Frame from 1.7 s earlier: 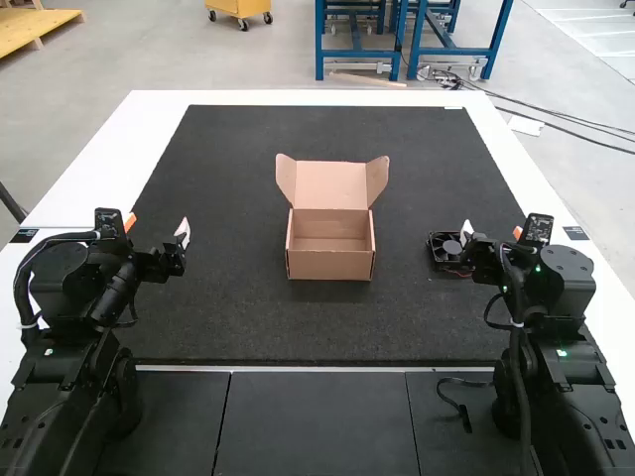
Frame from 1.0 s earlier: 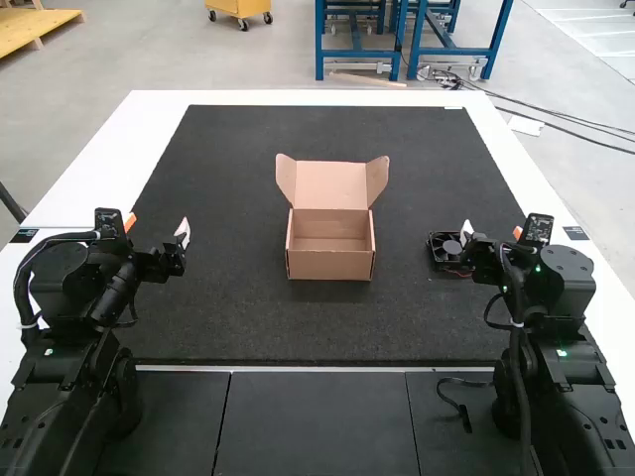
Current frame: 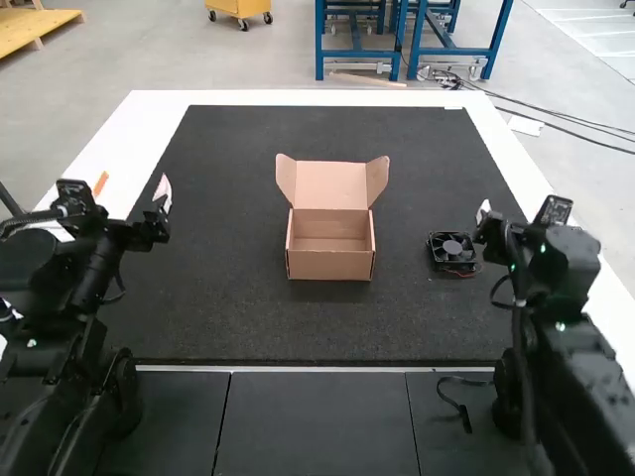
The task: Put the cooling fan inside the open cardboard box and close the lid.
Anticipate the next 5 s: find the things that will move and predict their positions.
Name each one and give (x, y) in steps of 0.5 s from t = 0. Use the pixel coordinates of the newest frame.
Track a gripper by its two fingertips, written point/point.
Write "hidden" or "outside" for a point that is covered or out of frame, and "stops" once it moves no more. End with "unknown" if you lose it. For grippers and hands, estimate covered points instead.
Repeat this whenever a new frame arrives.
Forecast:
left gripper: (165, 175)/(106, 173) (174, 136)/(119, 129) (238, 141)/(186, 127) (264, 161)/(218, 145) (265, 177)/(225, 159) (264, 191)/(228, 174) (264, 200)/(230, 183) stops
right gripper: (486, 200)/(541, 217) (479, 156)/(527, 175) (481, 164)/(532, 180) (482, 186)/(533, 191) (480, 221)/(528, 224) (473, 241)/(518, 246) (468, 243)/(511, 248) (468, 244)/(509, 249) stops

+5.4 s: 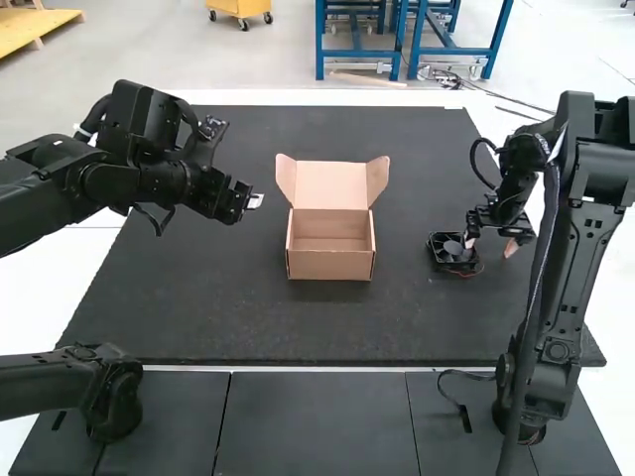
black cooling fan: (452, 251) (459, 251) (462, 225) (455, 202) (408, 197) (372, 206) (346, 205) (330, 214) (330, 214) (335, 219) (329, 227)
left gripper: (263, 199)/(229, 182) (263, 199)/(229, 182) (260, 204)/(223, 184) (259, 211)/(220, 186) (266, 223)/(228, 193) (260, 233)/(221, 203) (258, 233)/(218, 203) stops
right gripper: (467, 249)/(505, 258) (473, 249)/(480, 252) (480, 225)/(486, 229) (475, 204)/(481, 208) (429, 198)/(435, 202) (391, 206)/(397, 210) (365, 204)/(371, 208) (348, 212)/(355, 216) (348, 211)/(355, 214) (352, 217)/(359, 220) (346, 224)/(353, 228)

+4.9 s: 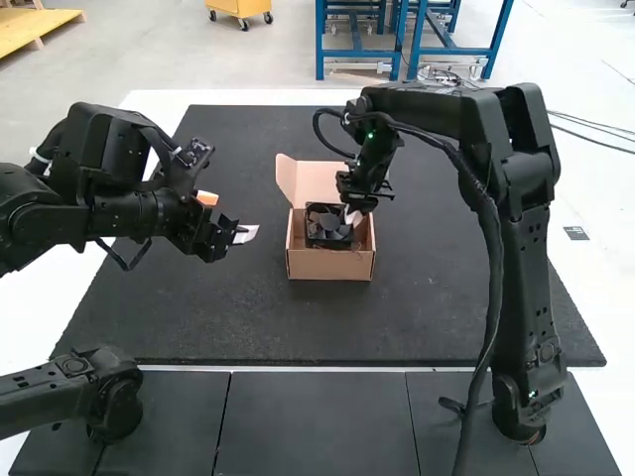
black cooling fan: (329, 226) (328, 230) (326, 233) (325, 239) (323, 247) stops
left gripper: (258, 228)/(218, 198) (258, 228)/(218, 198) (259, 227)/(218, 197) (260, 225)/(219, 195) (264, 204)/(222, 178) (262, 174)/(222, 156) (247, 167)/(216, 154) (216, 170)/(196, 159) (227, 157)/(216, 153) (260, 156)/(254, 155) (270, 163)/(265, 162)
right gripper: (346, 223)/(353, 227) (345, 227)/(352, 231) (343, 230)/(350, 234) (339, 230)/(350, 233) (333, 205)/(355, 208) (342, 161)/(369, 169) (375, 150)/(383, 159) (392, 143)/(396, 148) (379, 155)/(383, 159) (372, 155)/(375, 159) (366, 153)/(369, 158)

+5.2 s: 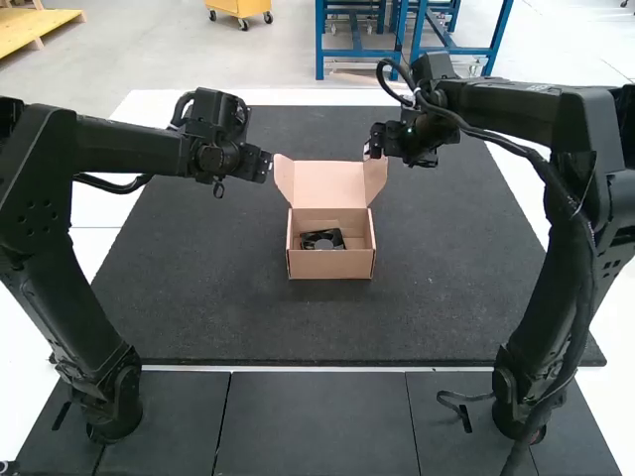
left gripper: (274, 166)/(270, 165) (275, 168)/(271, 166) (276, 170)/(272, 168) (278, 173)/(275, 171) (281, 176)/(278, 174) (284, 181)/(281, 179) (288, 192)/(285, 190) (291, 202)/(288, 201) (295, 210)/(292, 208) (292, 221)/(289, 219) (288, 226)/(285, 224)
right gripper: (364, 153)/(367, 158) (366, 156)/(369, 160) (368, 159)/(371, 163) (368, 163)/(371, 167) (368, 167)/(371, 171) (368, 174)/(371, 177) (369, 188)/(372, 192) (370, 203)/(373, 206) (369, 217)/(372, 219) (366, 226)/(369, 228) (361, 229)/(364, 231)

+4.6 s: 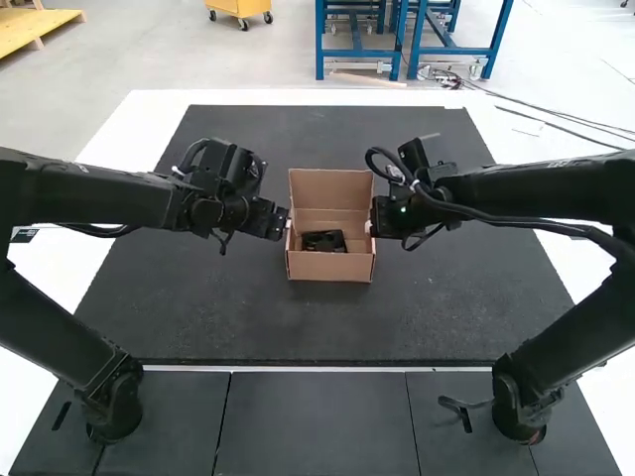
brown cardboard box: (330, 225) (330, 226) (330, 226) (330, 226) (330, 226) (330, 226) (330, 226) (330, 233) (330, 241) stops
left gripper: (291, 224)/(288, 222) (288, 227)/(285, 224) (281, 223)/(278, 220) (269, 200)/(267, 197) (268, 167)/(266, 165) (282, 149)/(280, 147) (315, 149)/(313, 147) (325, 174)/(323, 171) (323, 205)/(321, 202) (323, 232)/(321, 229) (321, 247)/(320, 244)
right gripper: (365, 227)/(368, 229) (360, 229)/(363, 231) (360, 229)/(363, 231) (364, 217)/(366, 221) (364, 200)/(366, 204) stops

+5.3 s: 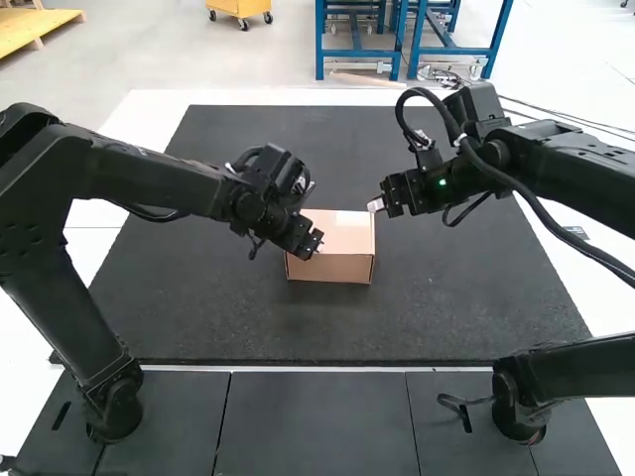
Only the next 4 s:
left gripper: (322, 249)/(321, 246) (294, 195)/(294, 191) (247, 159)/(232, 155) (192, 148)/(153, 147) (171, 155)/(117, 152) (158, 166)/(93, 162) (168, 184)/(105, 178) (183, 203)/(125, 195) (197, 222)/(146, 212)
right gripper: (368, 206)/(370, 209) (369, 209)/(372, 213) (391, 199)/(395, 203) (425, 178)/(432, 183) (447, 182)/(472, 189) (467, 193)/(512, 201) (472, 202)/(521, 210) (473, 211)/(522, 219) (473, 220)/(524, 227)

